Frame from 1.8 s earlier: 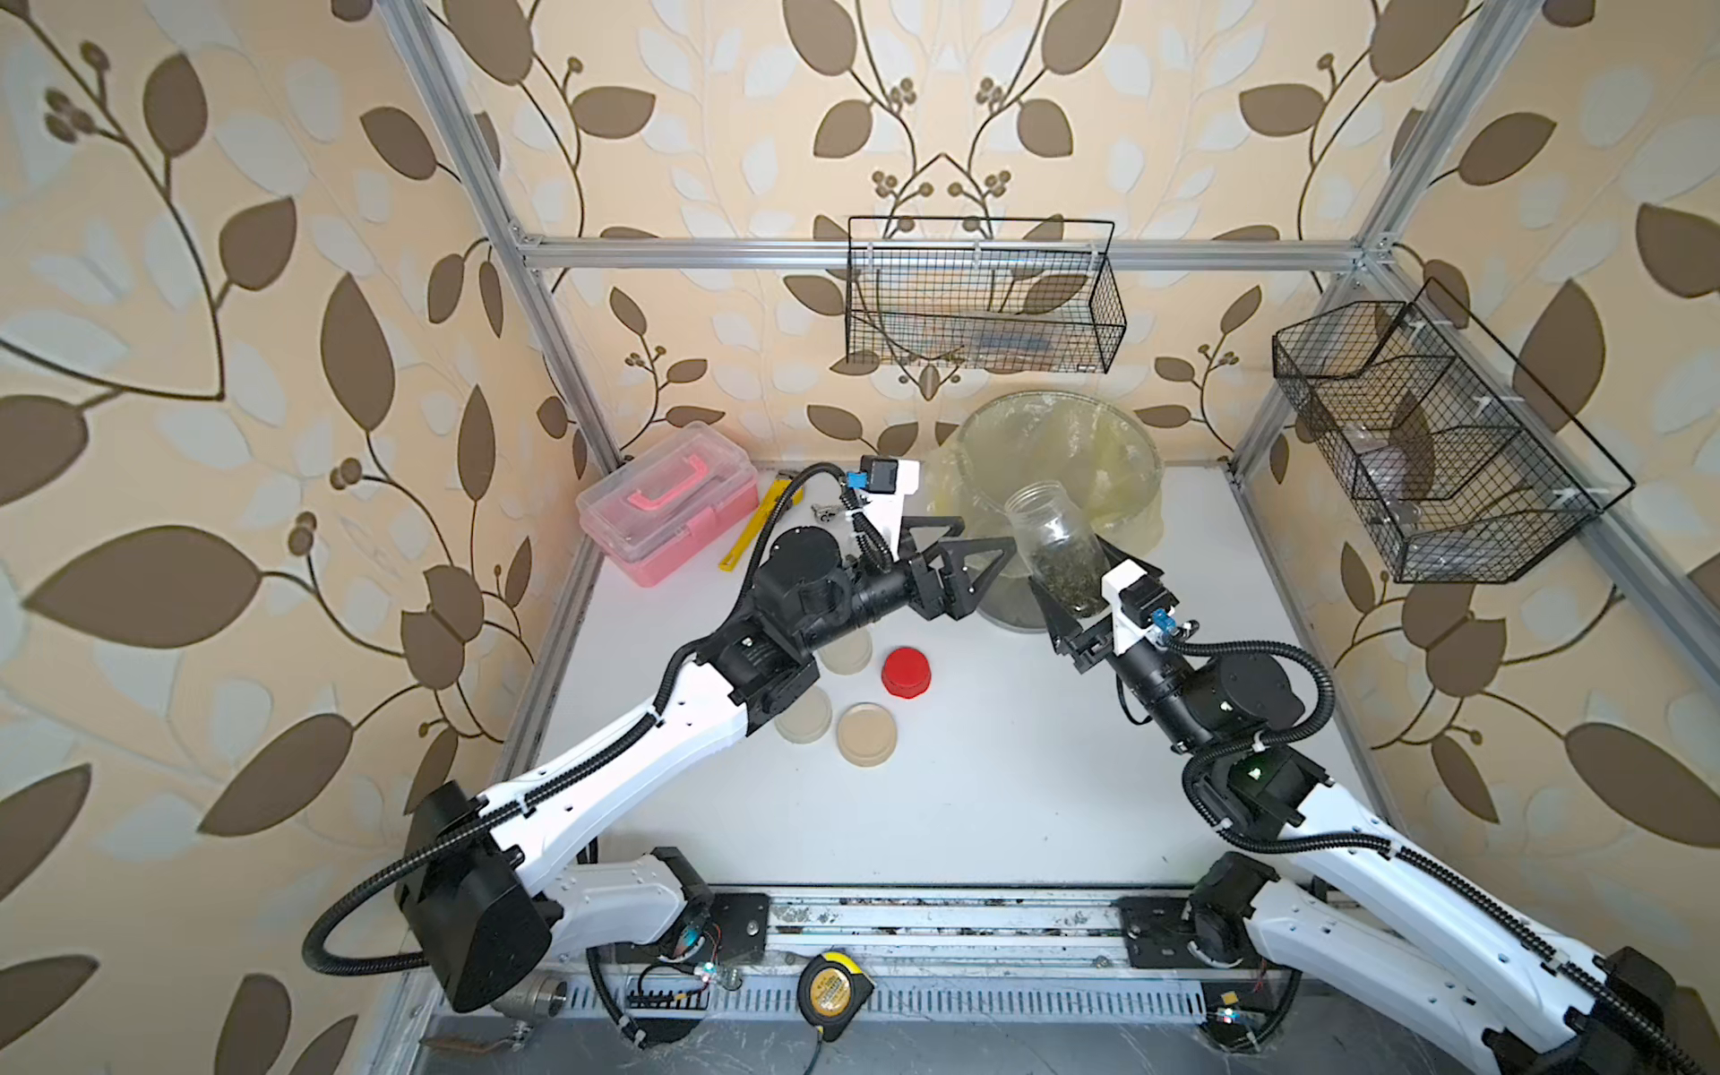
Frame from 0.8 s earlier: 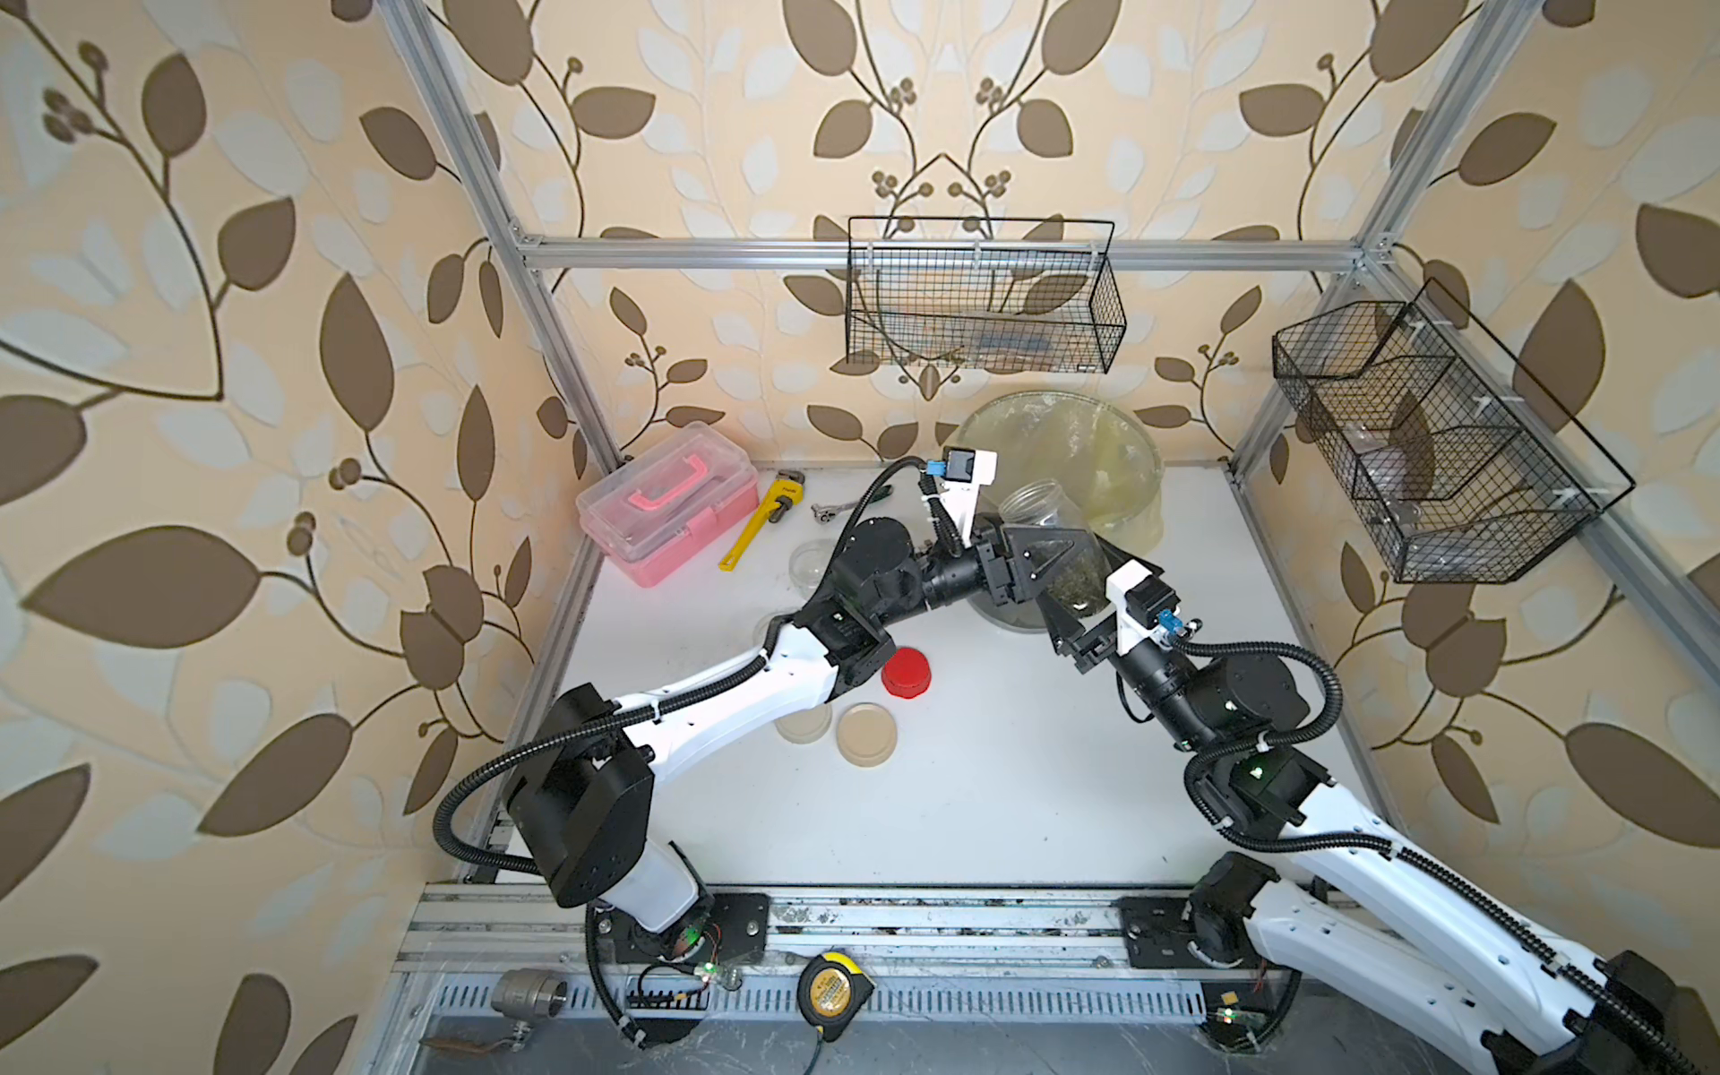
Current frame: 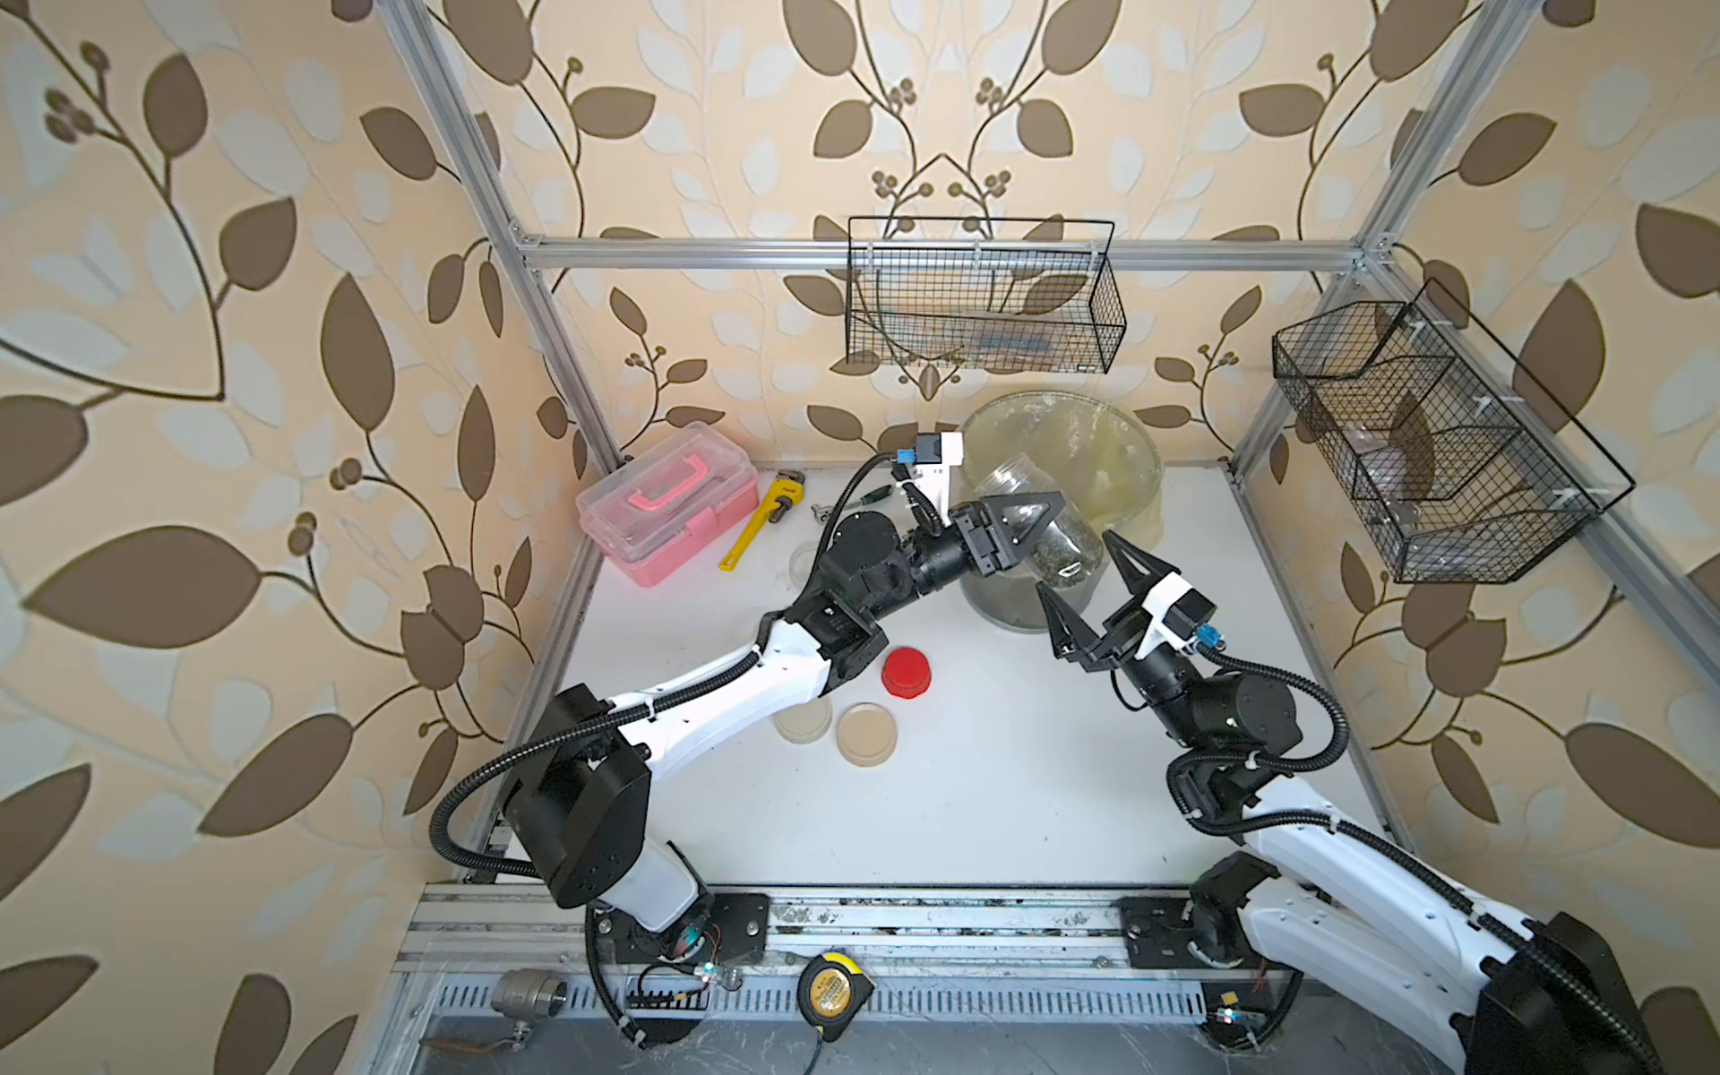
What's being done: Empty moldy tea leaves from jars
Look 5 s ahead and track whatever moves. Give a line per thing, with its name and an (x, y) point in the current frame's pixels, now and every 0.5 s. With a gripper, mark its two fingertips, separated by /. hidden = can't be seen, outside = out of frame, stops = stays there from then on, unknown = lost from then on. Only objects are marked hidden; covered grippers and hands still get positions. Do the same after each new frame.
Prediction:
clear glass jar: (1045, 524) (1048, 524) (1050, 519) (1061, 494) (1071, 469) (1077, 463) (1078, 469) (1080, 470) (1065, 481) (1066, 475) (1088, 445)
robot's left gripper: (1036, 499)/(1059, 498) (1040, 496)/(1060, 494) (1036, 493)/(1062, 492) (957, 483)/(1013, 522) (940, 536)/(987, 612) (930, 554)/(973, 634) stops
robot's right gripper: (1040, 583)/(1102, 535) (1031, 578)/(1081, 529) (1035, 571)/(1076, 530) (1080, 540)/(1125, 505) (1075, 494)/(1116, 471) (1068, 481)/(1112, 469) (1069, 473)/(1116, 467) (1068, 472)/(1117, 467) (1058, 472)/(1108, 466) (1048, 483)/(1098, 476) (1087, 467)/(1142, 460)

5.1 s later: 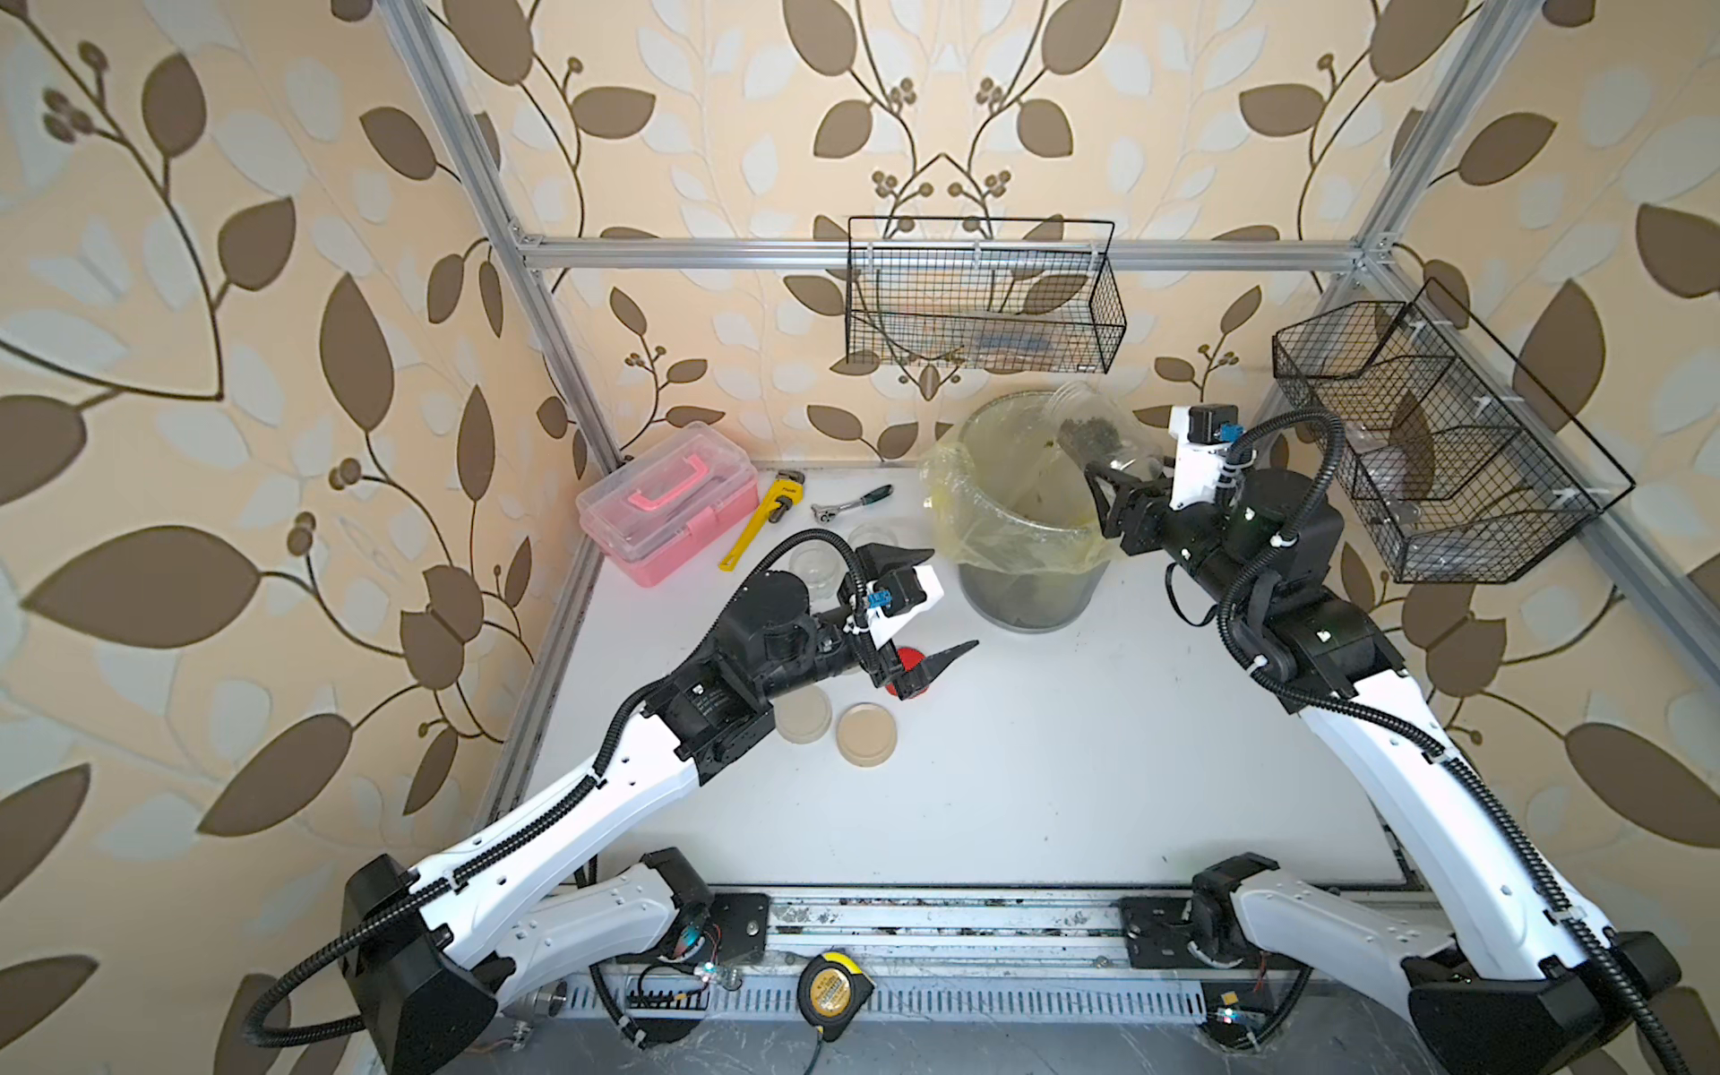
clear glass jar: (1094, 438) (1064, 481) (1072, 468) (1088, 447) (1069, 475) (1092, 444) (1085, 452) (1070, 476) (1059, 446) (1056, 457) (1076, 437)
robot's left gripper: (934, 557)/(974, 640) (935, 557)/(974, 641) (937, 558)/(975, 643) (937, 558)/(975, 643) (937, 558)/(975, 643) (937, 558)/(975, 643) (937, 559)/(975, 644) (937, 563)/(975, 648) (937, 563)/(975, 648) (937, 563)/(976, 648) (935, 502)/(999, 542)
robot's right gripper: (1091, 468)/(1146, 460) (1050, 477)/(1101, 471) (1063, 474)/(1114, 468) (1083, 469)/(1135, 463) (1050, 479)/(1101, 471) (1078, 474)/(1132, 466) (1051, 475)/(1100, 469) (1052, 481)/(1103, 475) (1047, 453)/(1097, 447) (1042, 461)/(1094, 450) (1074, 464)/(1121, 451)

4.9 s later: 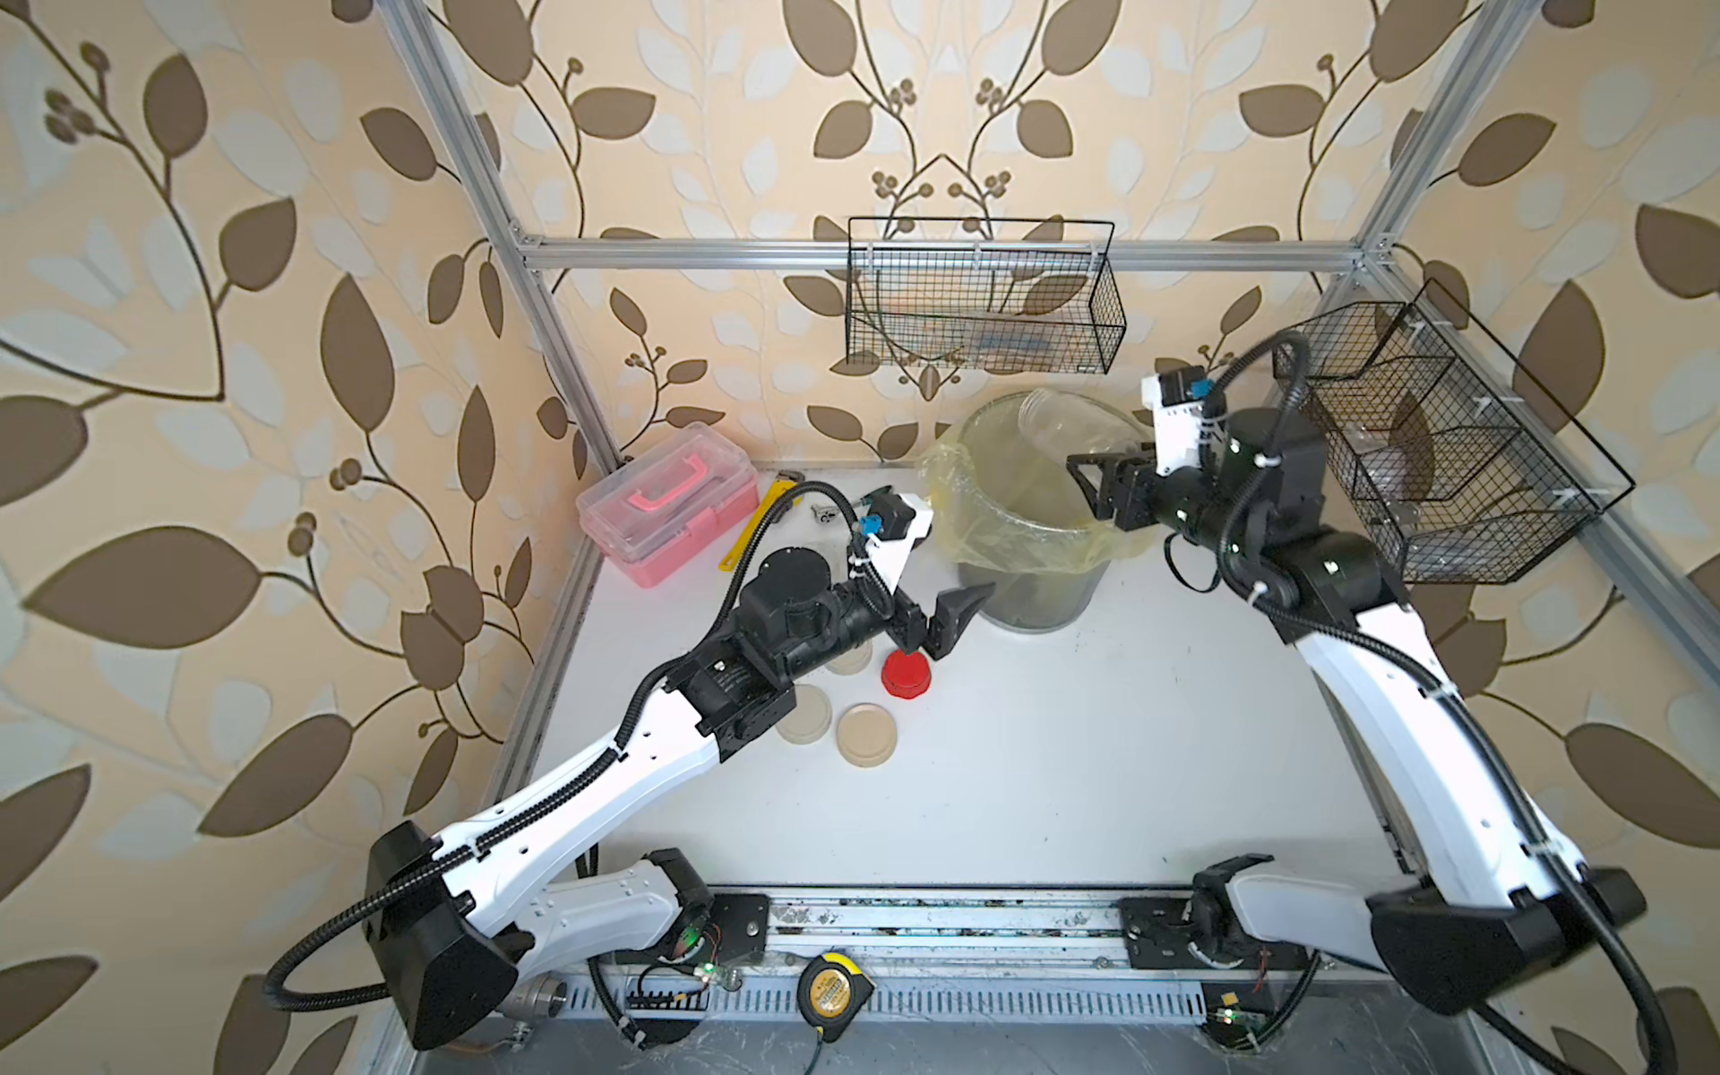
clear glass jar: (1080, 433) (1059, 456) (1038, 480) (1028, 494) (1013, 517) (987, 599) (970, 687) (946, 693) (935, 697) stops
robot's left gripper: (931, 529)/(989, 584) (966, 449)/(1001, 427) (997, 443)/(1017, 421) (997, 447)/(1020, 432) (992, 460)/(1021, 456) (992, 536)/(1030, 575) (975, 649)/(1007, 692) (940, 661)/(973, 698) (933, 657)/(972, 700) (923, 655)/(971, 708) (858, 593)/(929, 625)
robot's right gripper: (1071, 461)/(1121, 451) (1050, 499)/(1083, 473) (1028, 522)/(1056, 491) (1025, 528)/(1053, 494) (1034, 528)/(1077, 478) (1134, 519)/(1203, 494) (1164, 524)/(1238, 519) (1148, 521)/(1217, 519) (1134, 518)/(1200, 519) (1131, 517)/(1196, 518) (1160, 549)/(1233, 558)

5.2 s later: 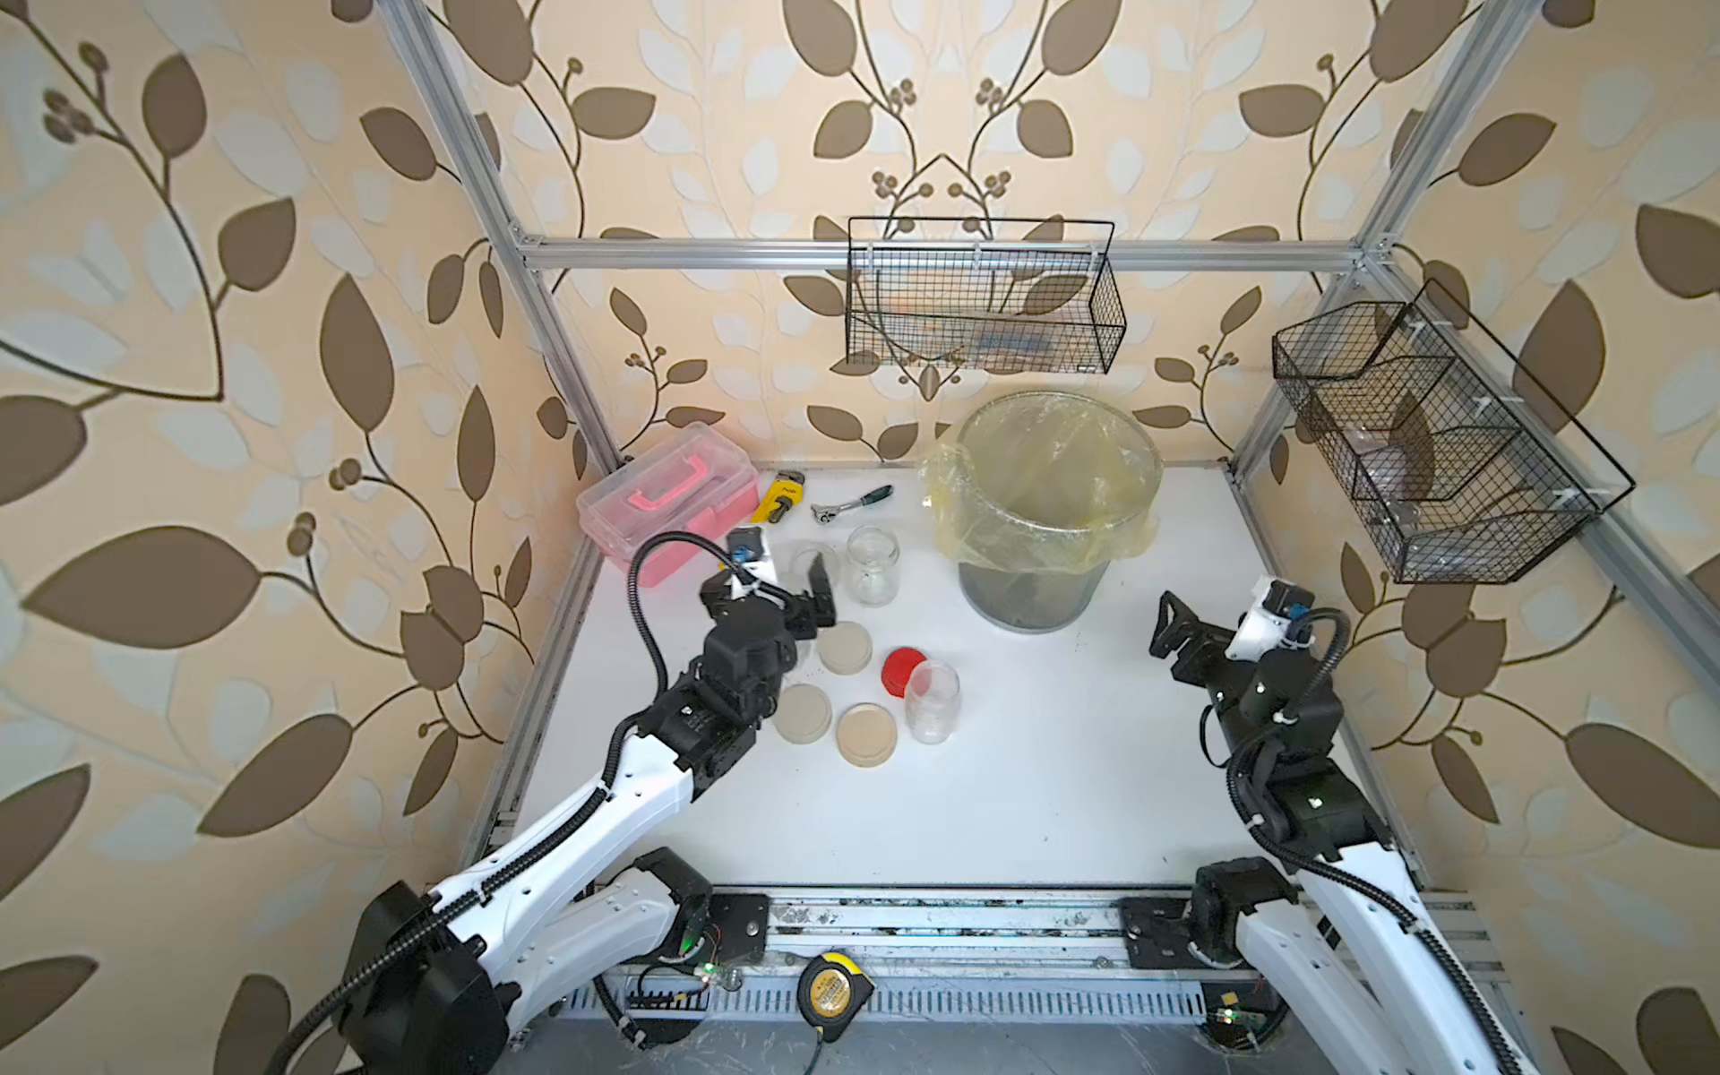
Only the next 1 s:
robot's left gripper: (746, 564)/(822, 560) (611, 655)/(679, 624) (653, 644)/(719, 627)
robot's right gripper: (1167, 595)/(1241, 616) (1178, 647)/(1247, 679) (1141, 623)/(1212, 638)

